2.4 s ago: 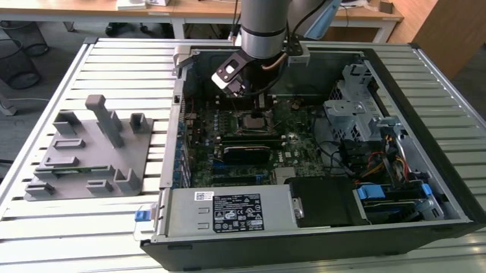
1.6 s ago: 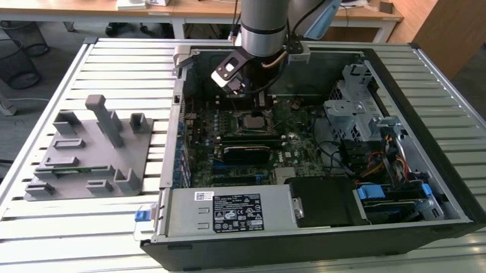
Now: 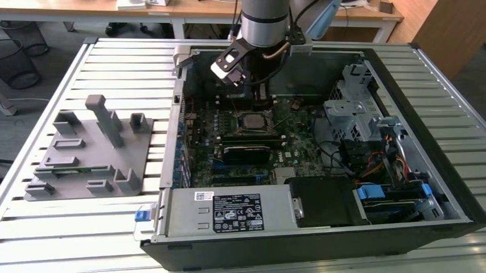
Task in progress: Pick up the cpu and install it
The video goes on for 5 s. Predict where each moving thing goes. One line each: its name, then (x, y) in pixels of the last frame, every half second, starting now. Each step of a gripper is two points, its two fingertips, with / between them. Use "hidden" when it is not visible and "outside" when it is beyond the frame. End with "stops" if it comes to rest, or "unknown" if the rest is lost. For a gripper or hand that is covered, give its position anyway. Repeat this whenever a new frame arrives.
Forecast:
gripper: (257, 117)/(257, 116) (257, 116)/(257, 116) (257, 115)/(257, 115) (257, 113)/(257, 113) (257, 113)/(257, 113) (257, 115)/(257, 114) (260, 115)/(260, 115) (262, 115)/(262, 114) (263, 112)/(263, 112) (265, 110)/(265, 110) (269, 110)/(269, 110)

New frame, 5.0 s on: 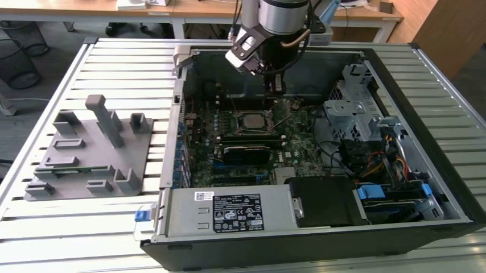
gripper: (269, 110)/(269, 110) (272, 110)/(272, 110) (276, 110)/(276, 110) (280, 110)/(280, 110) (283, 110)/(283, 110) (286, 110)/(286, 110) (288, 110)/(288, 110) (291, 110)/(291, 110) (293, 110)/(293, 110) stops

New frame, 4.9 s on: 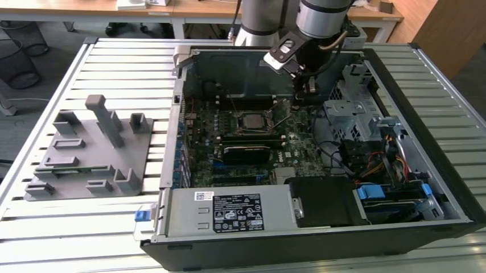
gripper: (296, 110)/(296, 110) (298, 111)/(298, 110) (298, 112)/(298, 112) (298, 114)/(298, 113) (297, 115)/(297, 115) (296, 115)/(296, 115) (294, 115)/(294, 115) (292, 115)/(292, 115) (290, 114)/(290, 114) stops

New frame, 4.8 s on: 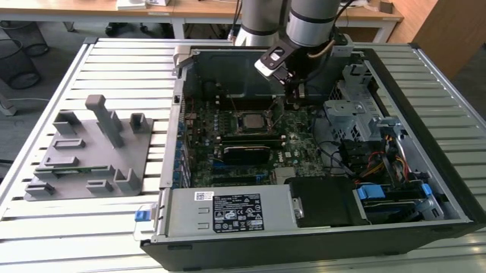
metal CPU socket retention bracket: (276, 111) (274, 110) (273, 110) (272, 110) (270, 110) (268, 110) (267, 110) (264, 111) (262, 112) (260, 113) (258, 114)
gripper: (287, 114)/(287, 114) (285, 114)/(285, 114) (283, 114)/(283, 114) (282, 114)/(282, 114) (281, 114)/(281, 114) (278, 114)/(278, 114) (275, 115)/(275, 114) (273, 115)/(273, 115) (269, 115)/(269, 115) (264, 116)/(264, 116) (263, 118)/(263, 118)

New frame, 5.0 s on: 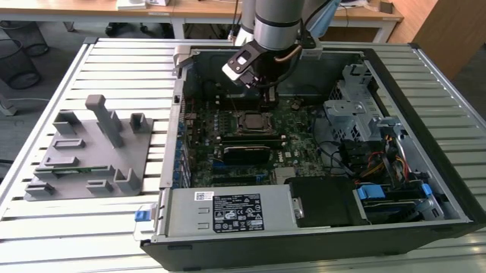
metal CPU socket retention bracket: (258, 114) (256, 117) (254, 119) stops
gripper: (263, 118)/(263, 118) (261, 119)/(261, 119) (257, 120)/(257, 120) (254, 122)/(254, 122) (251, 123)/(251, 123) (250, 125)/(250, 125) (248, 126)/(248, 126) (247, 127)/(247, 127) stops

